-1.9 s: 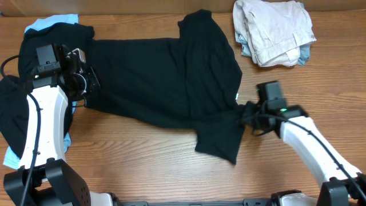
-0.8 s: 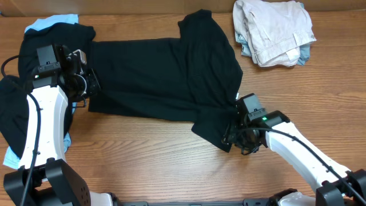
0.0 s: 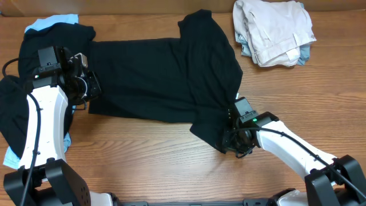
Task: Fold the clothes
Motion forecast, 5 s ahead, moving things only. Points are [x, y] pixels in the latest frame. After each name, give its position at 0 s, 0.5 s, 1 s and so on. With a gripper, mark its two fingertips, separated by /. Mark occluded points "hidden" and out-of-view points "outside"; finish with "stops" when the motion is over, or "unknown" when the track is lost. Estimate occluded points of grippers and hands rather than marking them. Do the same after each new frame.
black t-shirt: [174, 81] [174, 82] [179, 86] [180, 90] [180, 93] [179, 95] stops
robot's left gripper: [102, 89]/[102, 89] [101, 98]/[101, 98] [96, 111]/[96, 111] [90, 115]/[91, 115] [90, 123]/[90, 123] [89, 116]/[89, 116] [89, 110]/[89, 110] [90, 118]/[90, 118] [87, 124]/[88, 124] [82, 105]/[82, 105] [86, 102]/[93, 98]
robot's right gripper: [224, 147]/[227, 148] [241, 131]/[241, 131] [270, 116]/[270, 116] [271, 119]/[271, 119] [253, 96]/[253, 96] [241, 88]/[241, 88] [238, 90]/[238, 90] [250, 97]/[250, 97] [275, 129]/[275, 129] [257, 107]/[257, 107] [246, 99]/[252, 100]

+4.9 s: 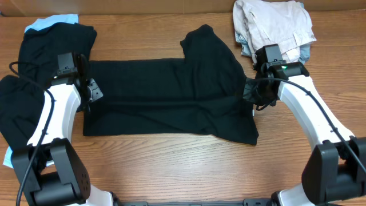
robot's left gripper: [89, 100]/[89, 100] [74, 104]/[100, 93] [65, 40]/[95, 35] [92, 58]/[116, 57] [93, 62]/[116, 61] [92, 63]/[113, 61] [97, 64]/[109, 63] [92, 67]/[110, 64] [98, 69]/[118, 66] [115, 67]/[136, 66] [105, 55]/[129, 53]
robot's right gripper: [249, 99]/[250, 99] [241, 94]/[259, 98] [241, 57]/[265, 60] [240, 57]/[264, 60] [237, 60]/[260, 62] [223, 60]/[246, 60] [220, 60]/[242, 60] stops

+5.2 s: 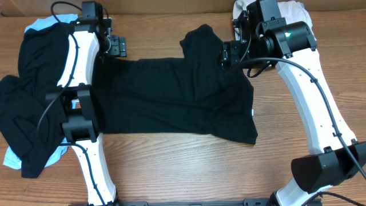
robot's left gripper: [100, 54]/[123, 52] [93, 62]/[114, 60] [90, 60]/[109, 58] [92, 61]/[108, 58] [101, 60]/[102, 60] [101, 67]/[101, 67] [98, 63]/[98, 63] [96, 65]/[96, 65] [99, 69]/[99, 69] [100, 68]/[100, 68] [110, 64]/[110, 64]
robot's right gripper: [220, 61]/[243, 61] [220, 61]/[243, 61] [220, 61]/[242, 60] [220, 60]/[242, 60] [220, 60]/[242, 59] [219, 55]/[241, 56] [217, 48]/[240, 49] [216, 42]/[239, 43] [219, 28]/[241, 29] [226, 15]/[245, 17] [200, 35]/[216, 34]

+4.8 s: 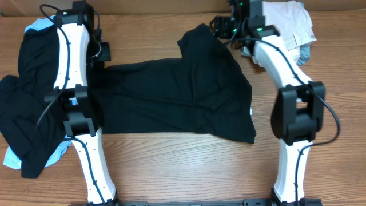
black t-shirt: [176, 93] [178, 94] [180, 96] [181, 97] [181, 97] [180, 97] [179, 96] [178, 95] [179, 101] [181, 112] [181, 114]
robot's left gripper: [104, 67]/[104, 67] [116, 64]/[116, 63] [117, 63]/[117, 63] [117, 62]/[117, 62] [117, 61]/[117, 61] [113, 59]/[114, 59] [105, 48]/[105, 48] [104, 51]/[104, 51] [101, 57]/[101, 57] [104, 88]/[104, 88] [92, 95]/[115, 95]
robot's right gripper: [211, 25]/[227, 26] [198, 43]/[213, 42] [212, 59]/[229, 61] [217, 48]/[236, 49] [222, 46]/[241, 46] [236, 47]/[236, 47] [238, 34]/[238, 34] [240, 48]/[241, 48] [254, 65]/[254, 65] [254, 116]/[254, 116] [239, 124]/[261, 131]

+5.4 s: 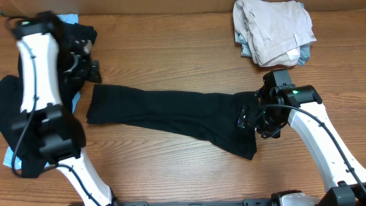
black t-shirt: [181, 114] [181, 114] [180, 113] [177, 112] [172, 111] [175, 111] [180, 112] [181, 112] [183, 113] [199, 115] [196, 115]
robot's left gripper: [82, 83]/[102, 81] [87, 97]/[105, 96] [90, 103]/[106, 102] [102, 105]/[103, 105] [93, 76]/[93, 76] [147, 77]/[147, 77] [166, 91]/[180, 102] [162, 63]/[187, 78] [155, 58]/[180, 73] [139, 56]/[167, 67] [103, 55]/[133, 58]
robot's right gripper: [237, 124]/[259, 132] [236, 125]/[258, 132] [235, 124]/[258, 130] [235, 119]/[256, 125] [235, 120]/[256, 126] [234, 121]/[256, 128] [233, 118]/[255, 125] [228, 117]/[249, 124] [220, 128]/[230, 133] [237, 128]/[237, 128] [252, 110]/[252, 110]

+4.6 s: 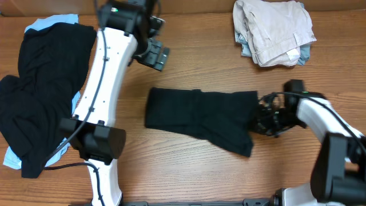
black t-shirt: [203, 116] [194, 115] [186, 114] [184, 114] [185, 114] [182, 111] [164, 91] [163, 91] [172, 90] [180, 89] [189, 89]
robot's left gripper: [131, 55]/[159, 64] [101, 55]/[131, 57] [107, 64]/[135, 66] [112, 67]/[139, 69] [113, 67]/[140, 69] [111, 63]/[139, 65] [109, 61]/[136, 62] [93, 63]/[120, 60] [94, 64]/[121, 61] stops
robot's right gripper: [245, 127]/[245, 127] [242, 103]/[242, 103] [165, 115]/[172, 113] [162, 95]/[184, 91] [177, 103]/[197, 101] [174, 82]/[174, 82] [153, 77]/[179, 75] [170, 103]/[183, 104] [163, 113]/[175, 115] [212, 93]/[228, 98] [218, 78]/[237, 89]

